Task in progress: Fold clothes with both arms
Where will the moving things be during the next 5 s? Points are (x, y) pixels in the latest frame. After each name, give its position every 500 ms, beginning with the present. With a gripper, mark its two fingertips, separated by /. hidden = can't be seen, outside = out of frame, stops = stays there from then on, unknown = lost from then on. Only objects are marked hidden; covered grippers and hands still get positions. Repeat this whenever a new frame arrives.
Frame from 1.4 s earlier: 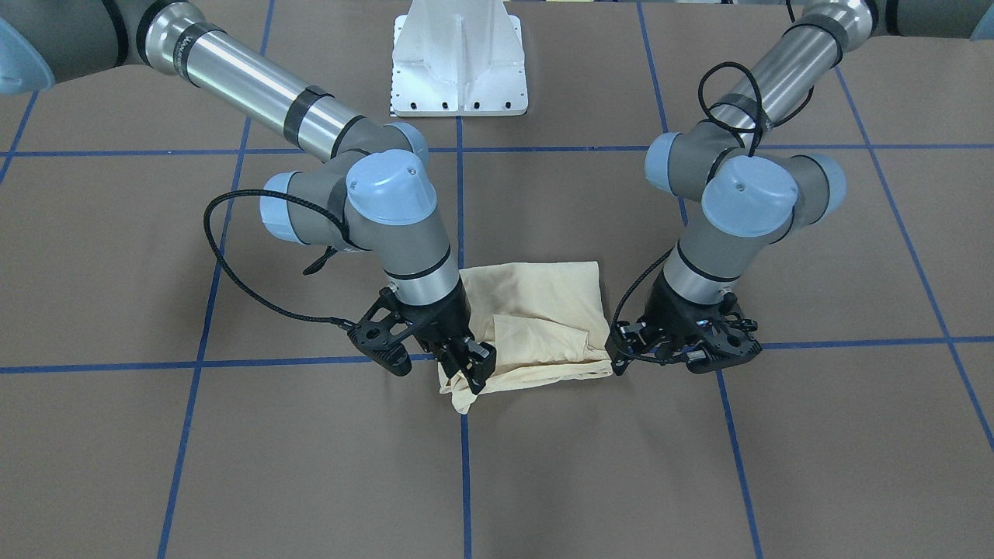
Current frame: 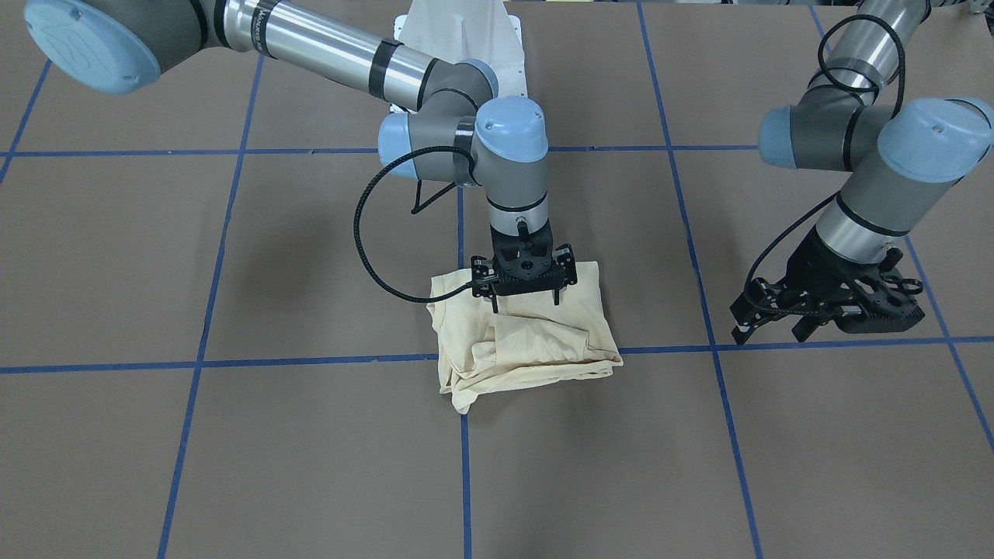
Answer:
cream folded garment: (525, 331) (525, 331) (525, 331) (525, 331) (525, 331) (525, 331) (525, 331) (525, 331) (525, 331) (526, 340) (526, 354)
robot's left gripper: (796, 336)/(740, 338) (806, 327)/(750, 329) (812, 325)/(756, 327) (741, 326)/(687, 329) (619, 309)/(567, 305) (557, 325)/(521, 323) (526, 320)/(526, 320) (519, 309)/(519, 309) (518, 311)/(518, 311) (517, 340)/(517, 340) (534, 370)/(533, 370)
robot's right gripper: (554, 309)/(499, 317) (544, 348)/(488, 355) (530, 410)/(467, 414) (521, 432)/(453, 438) (480, 442)/(411, 448) (463, 445)/(394, 452) (456, 450)/(386, 456) (450, 451)/(381, 456) stops

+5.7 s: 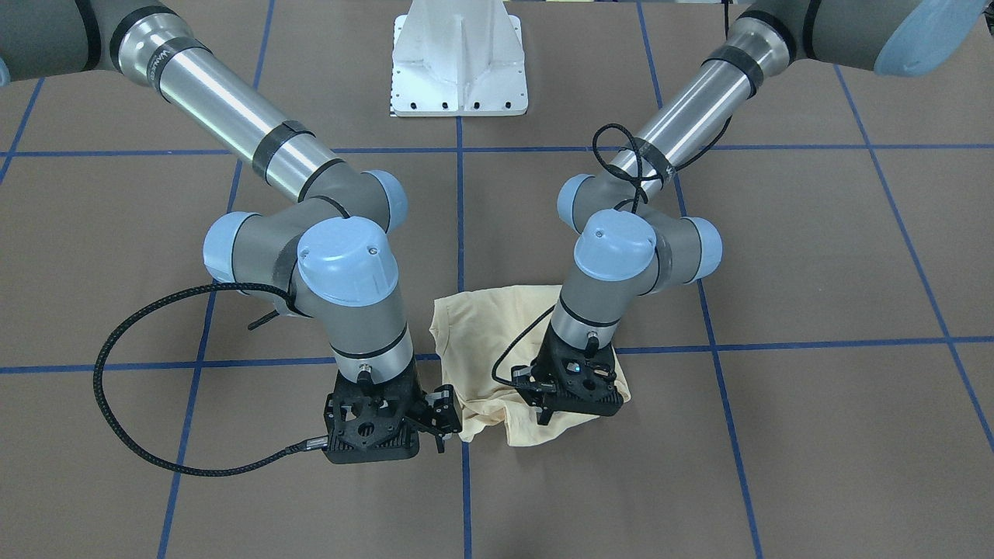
robot's left gripper: (536, 412)/(536, 412) (578, 461)/(578, 461) (609, 471)/(609, 471) (700, 426)/(683, 424) (864, 391)/(797, 371) outside/(931, 352) outside/(969, 329) outside outside outside outside
robot's right gripper: (439, 447)/(371, 453) (434, 446)/(365, 451) (371, 436)/(303, 438) (295, 393)/(225, 390) (201, 361)/(129, 355) (142, 330)/(71, 323) (45, 318)/outside outside outside outside outside

